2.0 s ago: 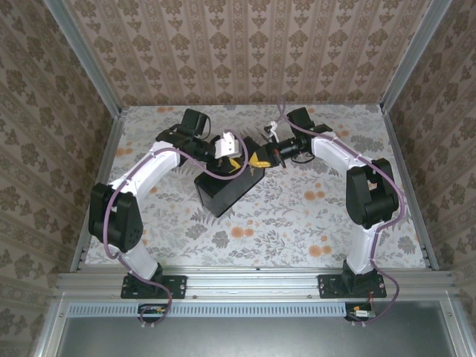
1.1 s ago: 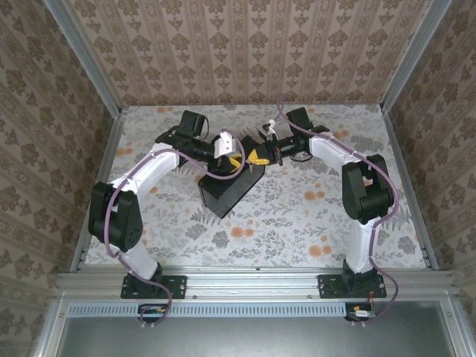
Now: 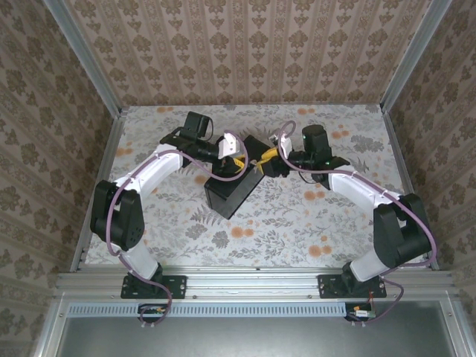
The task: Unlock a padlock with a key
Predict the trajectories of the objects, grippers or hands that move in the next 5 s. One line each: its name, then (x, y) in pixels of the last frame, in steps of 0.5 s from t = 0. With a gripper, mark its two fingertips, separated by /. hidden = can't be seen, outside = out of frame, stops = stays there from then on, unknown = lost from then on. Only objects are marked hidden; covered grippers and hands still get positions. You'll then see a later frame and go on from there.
robot's left gripper: (246, 159)/(246, 165) (246, 160)/(246, 165) (246, 160)/(246, 165) (246, 160)/(246, 165) (246, 160)/(246, 166) (246, 160)/(246, 165) (246, 160)/(246, 165) (251, 163)/(250, 165) (249, 155)/(250, 161) (247, 149)/(250, 159) (228, 130)/(235, 140)
robot's right gripper: (258, 163)/(263, 156) (255, 157)/(260, 146) (254, 167)/(257, 155) (252, 168)/(254, 159) (253, 165)/(255, 159) (252, 162)/(255, 153) (253, 162)/(253, 161) (257, 165)/(257, 165) (256, 162)/(257, 160) (253, 163)/(255, 157) (250, 161)/(254, 154)

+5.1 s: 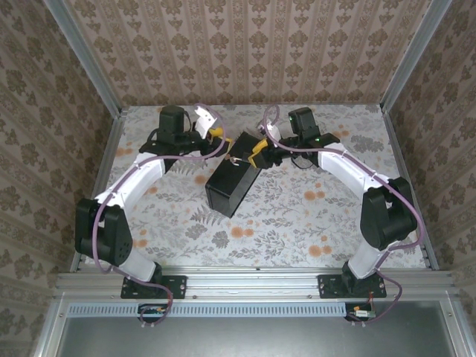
black tin box with Starry Night lid: (235, 174) (235, 174) (234, 174) (236, 173) (237, 173) (238, 169) (237, 160) stops
small black padlock: (242, 161) (241, 161) (239, 161) (241, 161) (242, 160) (242, 157) (239, 151) hidden hidden hidden (299, 190)
small metal keys on a ring: (252, 164) (250, 164) (248, 164) hidden hidden hidden hidden hidden hidden hidden (301, 199)
robot's left gripper: (223, 131)/(232, 140) (209, 148)/(221, 153) (212, 156)/(223, 161) (213, 157)/(223, 161) (214, 158)/(225, 161) (223, 160)/(233, 163) (225, 160)/(234, 162) (226, 161)/(235, 163) (218, 162)/(228, 162) (210, 158)/(220, 158) (195, 158)/(207, 157)
robot's right gripper: (249, 159)/(253, 150) (246, 160)/(251, 147) (243, 161)/(247, 148) (241, 158)/(243, 152) (247, 159)/(252, 154) (247, 156)/(254, 153) (244, 146)/(250, 146) (240, 132)/(246, 134) (274, 138)/(280, 140) (296, 185)/(307, 187) (251, 148)/(277, 147)

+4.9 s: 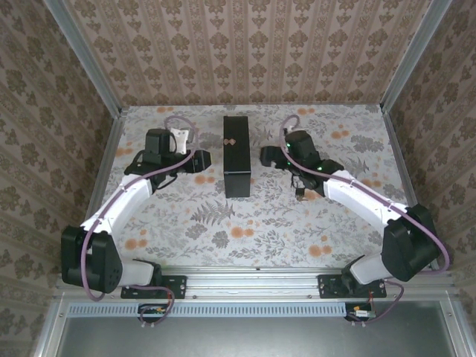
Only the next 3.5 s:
black tin box with Starry Night lid: (237, 157) (237, 157) (234, 156) (235, 156) (237, 157) (240, 157) (245, 158) (251, 158)
robot's left gripper: (199, 157)/(210, 156) (191, 161)/(203, 159) (185, 160)/(198, 158) (180, 157)/(193, 155) (180, 153)/(193, 151) (177, 154)/(191, 151) (172, 152)/(187, 150) (158, 163)/(175, 163)
robot's right gripper: (266, 152)/(290, 152) (228, 153)/(254, 152) (220, 156)/(246, 154) (243, 150)/(261, 156) (254, 156)/(261, 165) (250, 162)/(258, 173) (261, 157)/(283, 164) (317, 163)/(344, 165)

